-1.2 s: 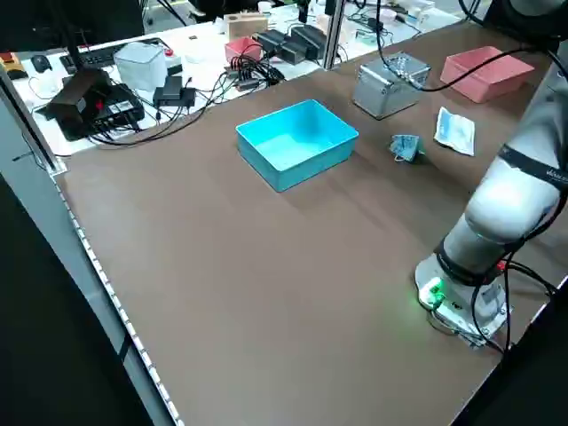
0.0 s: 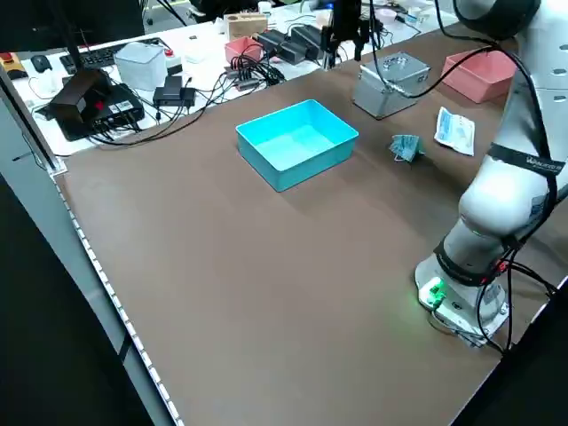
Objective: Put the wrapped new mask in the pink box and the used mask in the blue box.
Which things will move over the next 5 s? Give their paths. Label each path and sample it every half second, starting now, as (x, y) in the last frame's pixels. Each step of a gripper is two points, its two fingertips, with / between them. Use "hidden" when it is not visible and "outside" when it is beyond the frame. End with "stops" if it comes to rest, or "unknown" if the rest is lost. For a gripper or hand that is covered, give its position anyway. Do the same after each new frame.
crumpled blue used mask: (406, 147) (406, 147) (406, 147) (406, 148) (403, 144) (392, 121) (375, 105) (345, 111) (314, 117) (300, 127) (298, 138)
left gripper: (330, 67)/(358, 60) (355, 97)/(378, 89) (380, 125)/(399, 116) (399, 145)/(412, 138) (402, 145)/(406, 142) (392, 121)/(396, 119) (376, 105)/(381, 104) (346, 111)/(350, 109) (315, 117)/(320, 115) (299, 123)/(307, 119) (293, 129)/(306, 123)
right gripper: outside outside outside (456, 97)/(465, 96) (450, 115)/(460, 112) (449, 119)/(456, 118) (448, 122)/(453, 122) outside outside outside outside

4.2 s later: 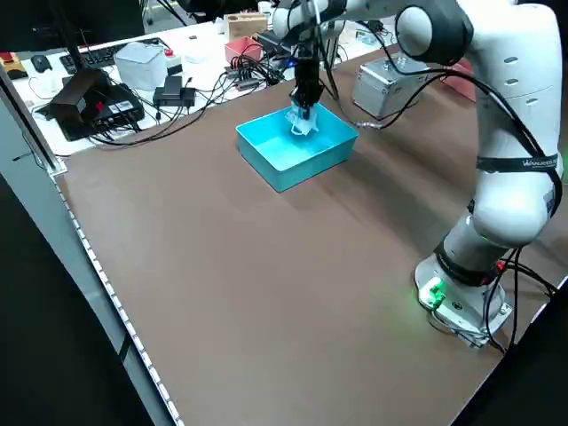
crumpled blue used mask: (302, 120) (299, 131) (297, 143) (296, 151) stops
left gripper: (303, 119)/(308, 117) (296, 125)/(307, 121) (290, 131)/(305, 124) (284, 119)/(304, 112) (283, 79)/(307, 72) (294, 57)/(319, 50) (305, 35)/(330, 28) (312, 20)/(338, 13) stops

